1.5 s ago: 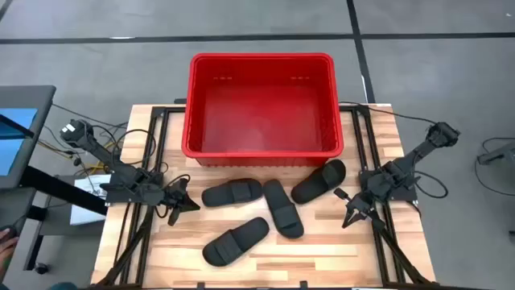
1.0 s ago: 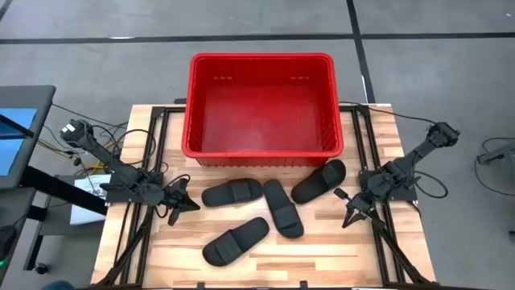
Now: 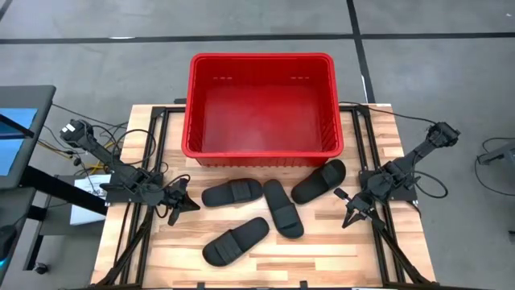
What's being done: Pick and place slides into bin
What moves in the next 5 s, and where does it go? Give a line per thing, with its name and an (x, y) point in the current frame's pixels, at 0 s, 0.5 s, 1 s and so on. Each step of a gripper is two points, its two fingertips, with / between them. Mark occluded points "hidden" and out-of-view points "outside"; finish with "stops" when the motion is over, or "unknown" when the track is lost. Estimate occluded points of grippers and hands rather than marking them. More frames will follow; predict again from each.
robot's left gripper: (199, 208)/(199, 208) (199, 208)/(199, 208) (199, 208)/(199, 208) (199, 208)/(199, 208) (201, 204)/(201, 204) (201, 207)/(201, 207) (193, 213)/(193, 213) (185, 213)/(185, 213) (190, 194)/(190, 195) (204, 194)/(203, 200) (221, 191)/(219, 194)

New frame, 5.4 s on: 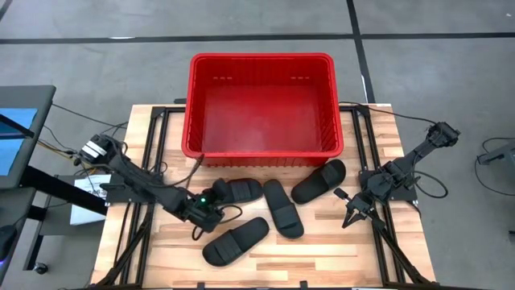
black slide sandal: (232, 193) (232, 193) (232, 192) (232, 192) (233, 192) (231, 193) (231, 198) (237, 209) (248, 198) (246, 141) (228, 89)
robot's left gripper: (227, 187)/(224, 190) (234, 188)/(230, 190) (235, 187)/(231, 189) (239, 188)/(235, 190) (237, 189)/(237, 189) (236, 188)/(236, 188) (235, 193)/(235, 193) (241, 203)/(241, 203) (252, 191)/(252, 191) (243, 120)/(243, 120) (219, 77)/(219, 77)

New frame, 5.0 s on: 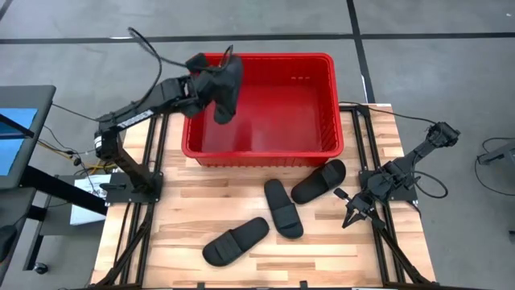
black slide sandal: (228, 89) (221, 107) (220, 116) (220, 118) (219, 120) (219, 123) stops
robot's left gripper: (219, 77)/(219, 77) (215, 95)/(215, 95) (215, 104)/(215, 104) (213, 107)/(213, 107) (215, 110)/(215, 110) (216, 117)/(216, 117) (217, 117)/(217, 118) (217, 115)/(217, 121) (216, 117)/(216, 125) (216, 118)/(216, 125) (211, 120)/(211, 127)

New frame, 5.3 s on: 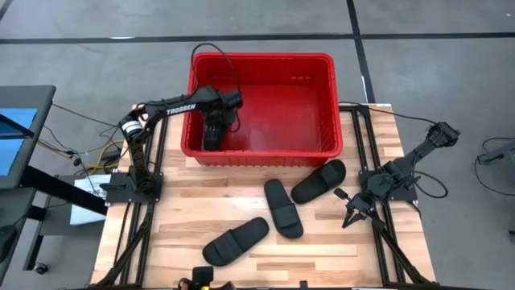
robot's left gripper: (210, 121)/(209, 128) (212, 111)/(212, 119) (214, 102)/(213, 110) (228, 104)/(228, 113) (232, 147)/(226, 155) (230, 176)/(226, 182) (232, 193)/(230, 197) (245, 213)/(242, 217) (254, 204)/(253, 208) (241, 169)/(242, 174) (217, 163)/(218, 168)

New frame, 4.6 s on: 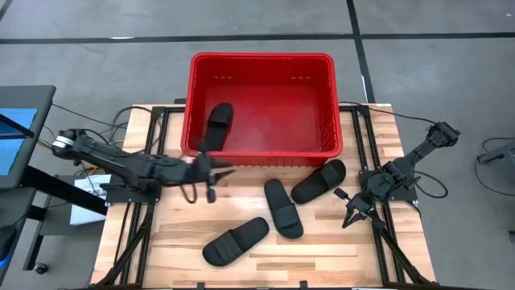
robot's left gripper: (234, 165)/(234, 170) (217, 165)/(218, 169) stops
robot's right gripper: (343, 228)/(343, 228) (343, 228)/(343, 228) (342, 228)/(342, 228) (335, 221)/(335, 221) (340, 214)/(340, 214) (338, 205)/(338, 205) (331, 204)/(331, 204) (313, 215)/(313, 215) (301, 232)/(301, 232) (291, 233)/(291, 233) (296, 232)/(296, 232)

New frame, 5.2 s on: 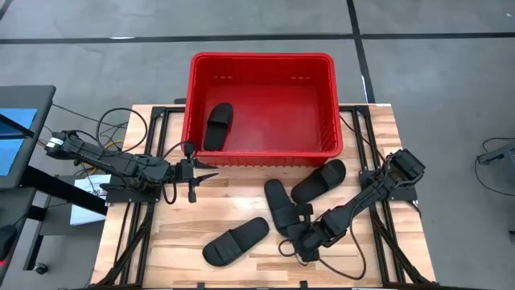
black slide sandal: (283, 209) (283, 209) (283, 209) (282, 211) (283, 211) (283, 211) (283, 212) (282, 212) (286, 206) (294, 202) (292, 208)
black slide sandal: (319, 181) (319, 181) (319, 181) (319, 181) (319, 181) (319, 181) (319, 181) (319, 181) (321, 180) (328, 176) (332, 174)
robot's right gripper: (296, 233)/(296, 233) (296, 235)/(296, 235) (297, 236)/(296, 231) (299, 226)/(298, 220) (299, 222)/(299, 216) (306, 236)/(307, 230) (301, 240)/(301, 234) (300, 237)/(299, 231) (300, 231)/(300, 231) (316, 223)/(316, 223) (315, 234)/(315, 234)

